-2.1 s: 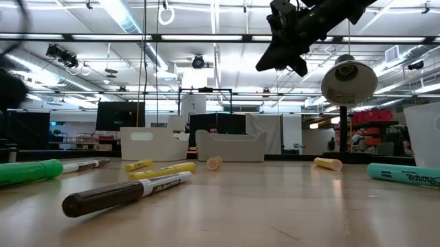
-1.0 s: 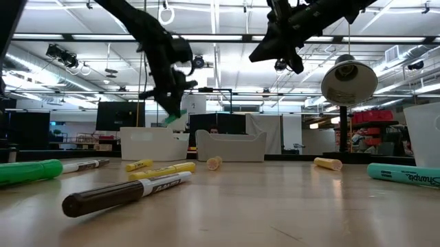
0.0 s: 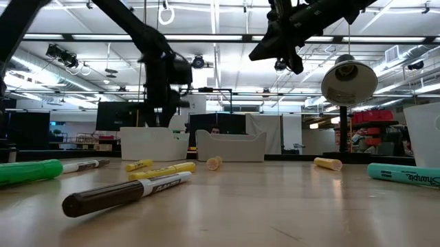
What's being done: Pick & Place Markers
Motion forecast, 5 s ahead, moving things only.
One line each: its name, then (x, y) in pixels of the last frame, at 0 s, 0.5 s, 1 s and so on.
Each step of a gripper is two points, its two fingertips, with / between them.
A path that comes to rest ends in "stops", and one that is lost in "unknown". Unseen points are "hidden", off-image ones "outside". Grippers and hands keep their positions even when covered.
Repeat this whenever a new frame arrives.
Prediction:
brown-capped Expo marker: (135, 191) (135, 191) (135, 191) (135, 191) (135, 191) (135, 191) (135, 191) (170, 185) (217, 175) (225, 98) (235, 97)
robot's left gripper: (155, 136)/(163, 137) (133, 93)/(141, 91) (102, 111)/(109, 105) (75, 140)/(81, 137) (76, 139)/(79, 137) (47, 143)/(44, 138) (22, 142)/(17, 137) (13, 142)/(7, 136) (21, 142)/(16, 136) (68, 133)/(67, 128) (94, 130)/(100, 123)
robot's right gripper: (250, 58)/(250, 59) (258, 67)/(258, 68) (294, 109)/(300, 115) (322, 95)/(334, 112) (293, 58)/(307, 79) (140, 6)/(148, 66) (165, 116)/(144, 122) (186, 208)/(170, 202) (224, 173)/(222, 173) (216, 47)/(216, 49) (232, 98)/(232, 98)

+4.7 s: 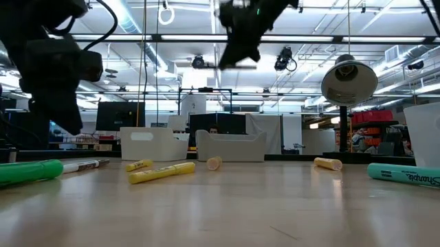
brown-capped Expo marker: (228, 67) (240, 117) (234, 138) hidden hidden hidden hidden hidden hidden hidden hidden
yellow highlighter: hidden hidden hidden hidden hidden hidden hidden hidden hidden (44, 92) (106, 50)
robot's left gripper: (78, 132)/(80, 127) (108, 125)/(116, 118) (131, 116)/(139, 109) (125, 122)/(134, 114) (91, 127)/(103, 119) outside outside outside outside outside (124, 51)/(126, 49)
robot's right gripper: (221, 68)/(221, 69) (235, 117)/(236, 117) (231, 139)/(231, 139) (225, 124)/(230, 126) (223, 85)/(226, 90) (221, 83)/(224, 87) (218, 81)/(221, 85) (219, 82)/(222, 86) (219, 82)/(222, 86) (218, 77)/(221, 83) (202, 54)/(204, 65)

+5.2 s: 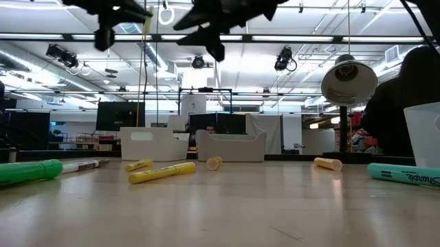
yellow highlighter: (148, 21) (159, 12) (170, 3) (319, 38) hidden hidden hidden hidden hidden hidden hidden
robot's left gripper: (150, 22)/(151, 20) outside outside outside (161, 2)/outside (161, 3)/outside (161, 4)/outside outside outside outside (154, 4)/outside
robot's right gripper: (177, 30)/(179, 43) outside/(157, 7) outside outside outside outside outside (332, 48)/(346, 75) (351, 145)/(366, 147) (373, 169)/(382, 166) (397, 185)/(403, 182)

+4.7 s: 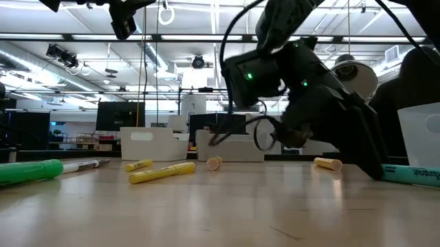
teal Sharpie highlighter: (410, 175) (410, 175) hidden hidden hidden hidden hidden (160, 77) (144, 129) (146, 139) hidden
robot's left gripper: (155, 1)/outside (154, 5)/outside (154, 5)/outside outside (195, 2)/outside outside (193, 1)/outside (153, 82)/(157, 80) (142, 137)/(148, 137) (150, 140)/(159, 138) (164, 105)/(176, 97)
robot's right gripper: (382, 177)/(391, 173) (393, 187)/(397, 185) (291, 104)/(298, 110) outside outside outside outside outside outside outside outside

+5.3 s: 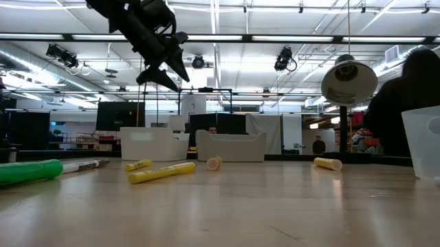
white marker with dark cap: (439, 181) (439, 181) (439, 181) (434, 182) (430, 183) (428, 165) (399, 74) (295, 30) (252, 102) (249, 140) hidden
robot's left gripper: (178, 91)/(188, 82) (183, 92)/(192, 82) (186, 90)/(195, 79) (187, 88)/(197, 77) (187, 88)/(197, 77) (187, 88)/(196, 77) (187, 87)/(196, 76) (167, 60)/(173, 48) (151, 55)/(158, 43) (150, 56)/(160, 45) (149, 57)/(160, 46)
robot's right gripper: outside outside outside outside outside outside outside (298, 26)/(299, 27) (253, 103)/(253, 103) (248, 144)/(248, 144) (232, 111)/(238, 116)

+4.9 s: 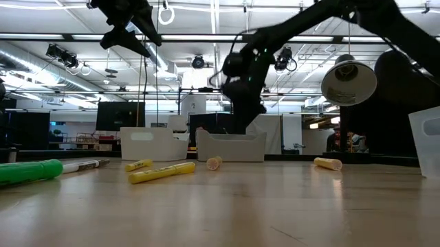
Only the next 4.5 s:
green highlighter: (27, 172) (27, 172) (27, 172) (27, 172) (27, 172) (27, 172) (34, 175) (37, 175) (107, 119) (152, 90)
robot's left gripper: (149, 57)/(160, 46) (144, 60)/(155, 49) (96, 57)/(107, 47) outside/(25, 70) (8, 143)/(61, 135) (40, 155)/(80, 149) (46, 174)/(85, 168) (64, 182)/(79, 180) (121, 128)/(129, 125) (163, 72)/(166, 71)
robot's right gripper: (234, 125)/(240, 129) (235, 52)/(240, 56) (280, 77)/(285, 80) (287, 86)/(291, 89) (292, 88)/(294, 91) (304, 91)/(305, 94) (304, 91)/(305, 93) (305, 91)/(306, 94) (304, 91)/(306, 94) (300, 86)/(302, 90)

